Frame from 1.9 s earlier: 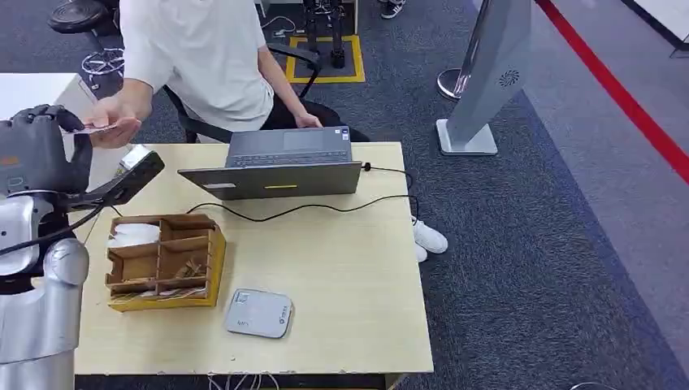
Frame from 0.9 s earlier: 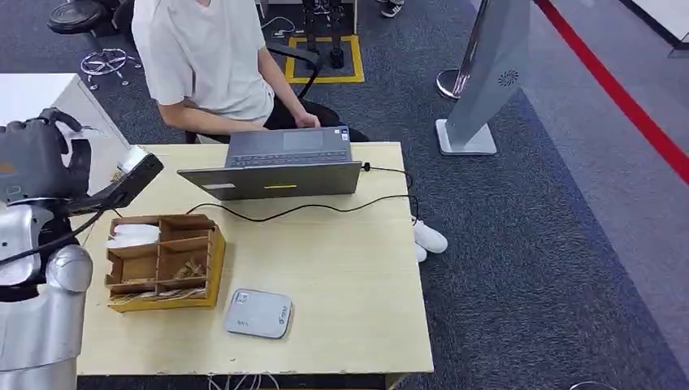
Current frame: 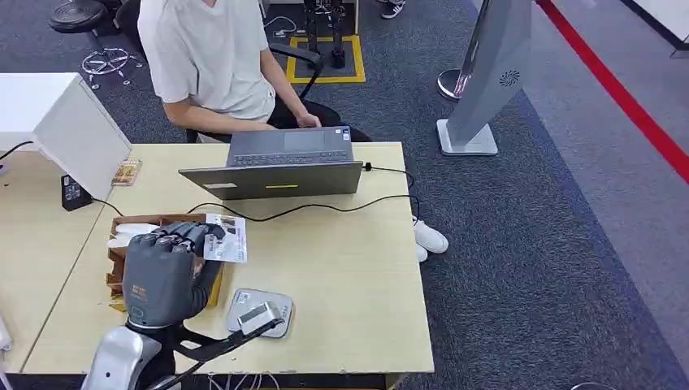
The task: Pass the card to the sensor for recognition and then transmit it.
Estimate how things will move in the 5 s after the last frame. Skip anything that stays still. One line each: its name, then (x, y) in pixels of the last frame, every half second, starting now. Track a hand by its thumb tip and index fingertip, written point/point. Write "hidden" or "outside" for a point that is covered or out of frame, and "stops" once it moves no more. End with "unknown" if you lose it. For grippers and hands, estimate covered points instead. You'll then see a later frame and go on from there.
white printed card: (225, 238) (229, 243) (234, 251) (254, 283) (262, 305) (262, 308) (259, 302) (237, 268) (178, 221) (123, 176) (126, 161)
robot hand: (219, 249)/(222, 232) (223, 255)/(226, 237) (228, 262)/(232, 244) (250, 291)/(257, 276) (257, 311)/(261, 298) (258, 316)/(261, 304) (254, 311)/(258, 298) (232, 278)/(235, 261) (175, 232)/(175, 216) (120, 186)/(118, 172) (94, 162)/(70, 125)
human hand on the left: (271, 128)/(278, 136) (272, 128)/(279, 136) (276, 126)/(283, 134) (279, 125)/(286, 133) (280, 125)/(287, 133) (281, 125)/(288, 133) (281, 125)/(288, 133) (263, 129)/(271, 138) (179, 152)/(189, 163) (115, 157)/(124, 169) (126, 155)/(133, 169)

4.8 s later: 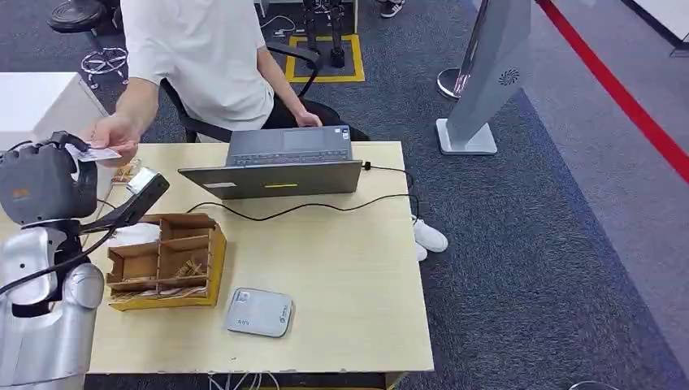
white printed card: (94, 152) (175, 175) (189, 167) (194, 176) stops
robot hand: (87, 159)/(86, 147) (104, 166)/(45, 93) (119, 183)/(62, 109) (165, 280)/(146, 211) (172, 324)/(163, 254) (167, 329)/(159, 260) (170, 326)/(160, 260) (172, 319)/(158, 254) (175, 312)/(162, 246) (179, 300)/(166, 253) (177, 293)/(177, 280)
human hand on the left: (95, 145)/(101, 155) (172, 169)/(180, 190) (185, 164)/(183, 191) (205, 164)/(185, 182) stops

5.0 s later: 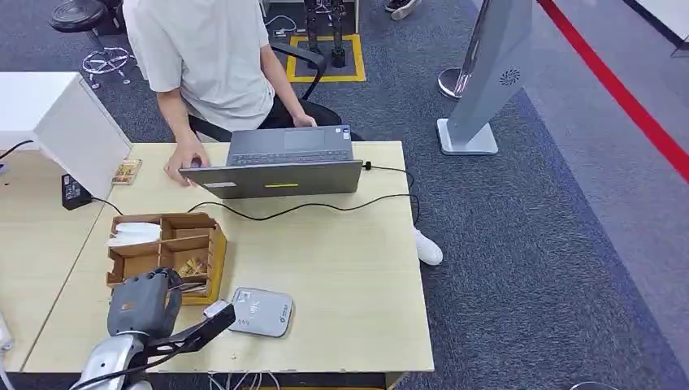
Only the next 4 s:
small tan packet: (184, 287) (183, 280) (175, 248) (114, 130) (99, 115) (137, 171) (154, 194) (150, 189) (163, 236)
robot hand: (177, 293)/(177, 280) (174, 287)/(174, 274) (160, 255)/(155, 246) (99, 143)/(100, 133) (91, 125)/(90, 113) (110, 151)/(72, 91) (57, 208)/(23, 165) outside outside
human hand on the left: (207, 166)/(185, 185) (207, 166)/(185, 185) (196, 159)/(180, 171) (131, 113)/(137, 145) (99, 111)/(108, 129) (134, 178)/(135, 202) (156, 196)/(149, 224) (157, 195)/(151, 217) (162, 234)/(160, 250)

